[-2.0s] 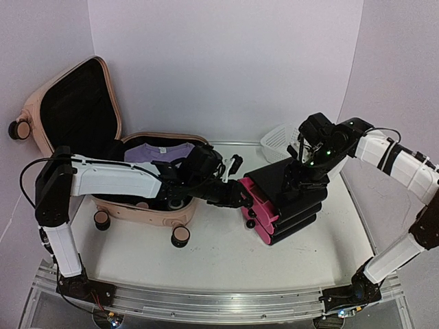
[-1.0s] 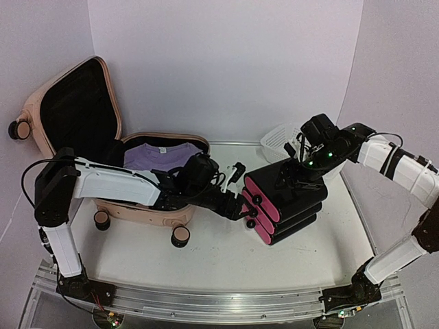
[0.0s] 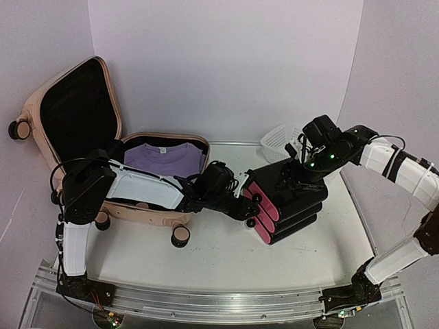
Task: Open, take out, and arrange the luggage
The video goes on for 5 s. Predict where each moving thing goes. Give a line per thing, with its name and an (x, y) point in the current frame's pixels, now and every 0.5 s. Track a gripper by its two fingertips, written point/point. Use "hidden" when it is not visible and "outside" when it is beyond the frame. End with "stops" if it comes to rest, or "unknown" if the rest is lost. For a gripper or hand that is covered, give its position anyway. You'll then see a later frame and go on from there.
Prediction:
round black cosmetic jar: hidden hidden hidden (176, 203) (176, 203) (176, 203) (176, 203) (176, 203) (192, 197) (210, 191) (228, 193)
robot's left gripper: (252, 210)/(258, 213) (235, 219)/(241, 221) (220, 210)/(238, 218) (156, 183)/(179, 184) (140, 177)/(162, 174) (167, 197)/(190, 199) (162, 202)/(187, 208) (167, 205)/(185, 209) (170, 193)/(188, 196) (189, 180)/(202, 180) (225, 193)/(235, 203)
robot's right gripper: (276, 189)/(293, 190) (276, 189)/(293, 190) (276, 189)/(293, 190) (281, 182)/(306, 178) (284, 174)/(310, 166) (289, 177)/(314, 167) (301, 178)/(326, 168) (303, 179)/(329, 168) (305, 176)/(331, 166) (283, 182)/(308, 177) (272, 179)/(296, 179)

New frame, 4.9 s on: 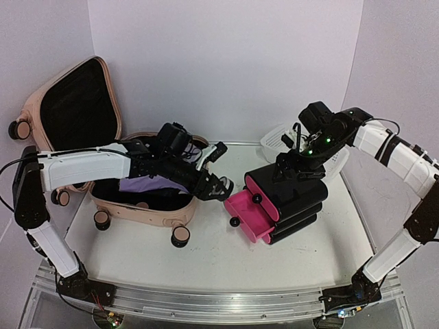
round black cosmetic jar: (224, 188) (242, 205) (245, 202) (236, 175) (230, 156) (231, 150) (231, 150) (231, 156) (241, 176) (252, 203) (258, 220)
robot's left gripper: (219, 188)/(229, 196) (236, 202)/(246, 214) (239, 198)/(249, 211) (241, 185)/(250, 191) (230, 151)/(227, 157) (234, 149)/(231, 154) (235, 151)/(234, 155) (234, 152)/(233, 156) (191, 177)/(202, 178) (187, 190)/(201, 188) (188, 193)/(202, 190)
robot's right gripper: (274, 180)/(298, 180) (273, 183)/(297, 184) (274, 183)/(298, 184) (264, 175)/(285, 181) (235, 140)/(246, 159) (237, 133)/(243, 153) (226, 141)/(232, 157) (226, 142)/(232, 157) (235, 173)/(245, 177) (252, 212)/(265, 204) (254, 223)/(265, 207)

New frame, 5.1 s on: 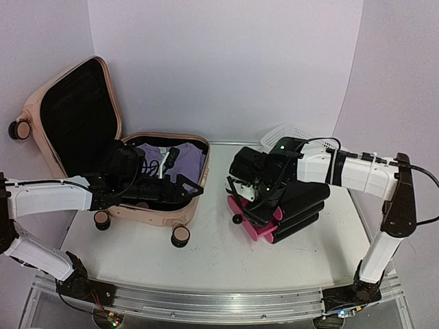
robot's left gripper: (188, 193)/(202, 190) (187, 191)/(201, 189) (188, 192)/(202, 190) (209, 204)/(218, 204) (236, 218)/(240, 219) (256, 208)/(260, 208) (233, 214)/(251, 222) (244, 217)/(256, 233) (249, 218)/(258, 228) (253, 219)/(261, 229) (252, 218)/(262, 230)
robot's right gripper: (255, 222)/(265, 205) (257, 223)/(265, 205) (256, 225)/(267, 202) (256, 205)/(276, 184) (284, 183)/(301, 182) (275, 178)/(288, 180) stops

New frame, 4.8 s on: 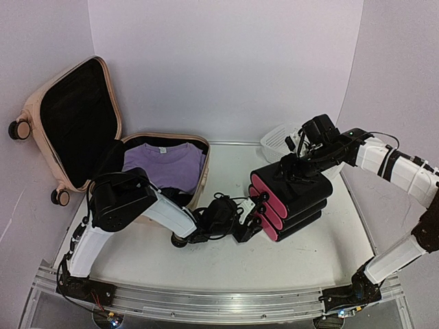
robot's left gripper: (253, 219)/(261, 229) (252, 218)/(262, 229) (253, 218)/(261, 225) (239, 226)/(244, 232) (230, 223)/(244, 236) (205, 171)/(223, 191) (153, 149)/(176, 150) (139, 169)/(163, 166) (134, 198)/(158, 196) (131, 208)/(153, 209) (136, 208)/(149, 209)
robot's right gripper: (273, 179)/(287, 182) (273, 179)/(287, 182) (273, 179)/(287, 182) (274, 180)/(287, 182) (273, 180)/(288, 182) (279, 170)/(303, 168) (276, 166)/(300, 156) (284, 156)/(307, 142) (282, 147)/(304, 132) (288, 147)/(311, 132) (297, 143)/(321, 128)

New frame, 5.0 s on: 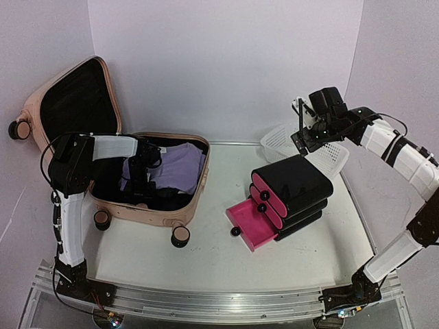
small pink compact: (141, 207) (141, 207) (141, 207) (141, 207) (141, 207) (141, 207) (139, 207) (139, 203) (139, 186) (149, 167) (192, 191)
robot's left gripper: (136, 208)/(149, 209) (134, 188)/(144, 188) (128, 194)/(149, 194) (123, 199)/(147, 198) (124, 206)/(148, 205) (132, 207)/(152, 208) (132, 211)/(149, 212) (131, 208)/(145, 209) (132, 192)/(147, 192) (145, 169)/(158, 165) (170, 178)/(181, 171)
robot's right gripper: (297, 143)/(320, 129) (299, 134)/(325, 122) (286, 148)/(310, 139) (280, 151)/(303, 141) (287, 160)/(310, 146) (292, 154)/(315, 141) (294, 154)/(317, 141) (295, 155)/(318, 143) (293, 154)/(316, 142) (283, 150)/(306, 141) (281, 151)/(304, 148)

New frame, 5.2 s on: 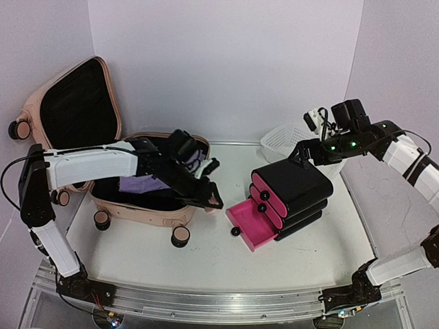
small pink compact: (213, 203) (244, 214) (255, 209) (251, 212) (247, 216) (247, 217) (246, 216) (248, 214) (248, 214) (250, 213) (258, 209)
robot's left gripper: (208, 206)/(221, 206) (239, 206)/(252, 214) (246, 204)/(258, 213) (245, 207)/(257, 215) (239, 213)/(252, 221) (239, 210)/(253, 219) (249, 212)/(250, 212) (251, 214)/(251, 214) (245, 195)/(261, 203) (225, 232)/(236, 235) (238, 230)/(244, 233)
robot's right gripper: (290, 159)/(313, 156) (299, 168)/(321, 165) (305, 159)/(327, 158) (305, 162)/(327, 161) (305, 161)/(327, 161) (305, 163)/(327, 162) (306, 164)/(327, 164) (306, 164)/(327, 163) (296, 174)/(320, 173) (298, 154)/(322, 158) (297, 159)/(319, 166)

